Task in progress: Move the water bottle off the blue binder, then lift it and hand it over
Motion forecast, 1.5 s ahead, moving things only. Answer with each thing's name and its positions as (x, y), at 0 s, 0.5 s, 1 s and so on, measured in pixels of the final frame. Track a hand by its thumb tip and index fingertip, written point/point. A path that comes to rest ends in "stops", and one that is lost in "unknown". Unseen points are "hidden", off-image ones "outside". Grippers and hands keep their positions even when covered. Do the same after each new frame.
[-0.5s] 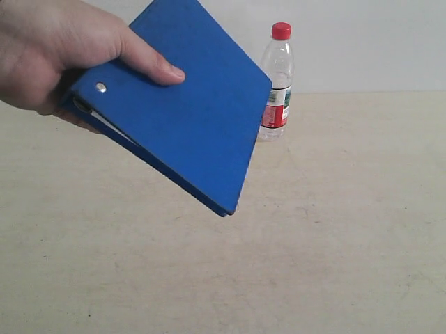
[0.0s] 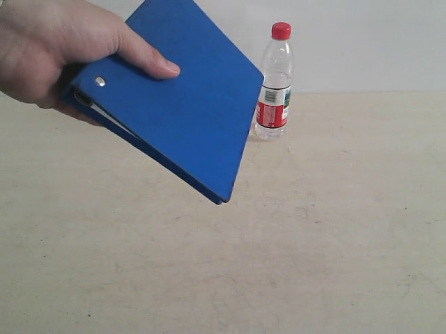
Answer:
blue binder: (172, 93) (172, 105) (171, 109) (170, 105)
human hand: (178, 70)/(139, 104) (178, 84)/(139, 117) (177, 89)/(139, 121) (176, 84)/(138, 117)

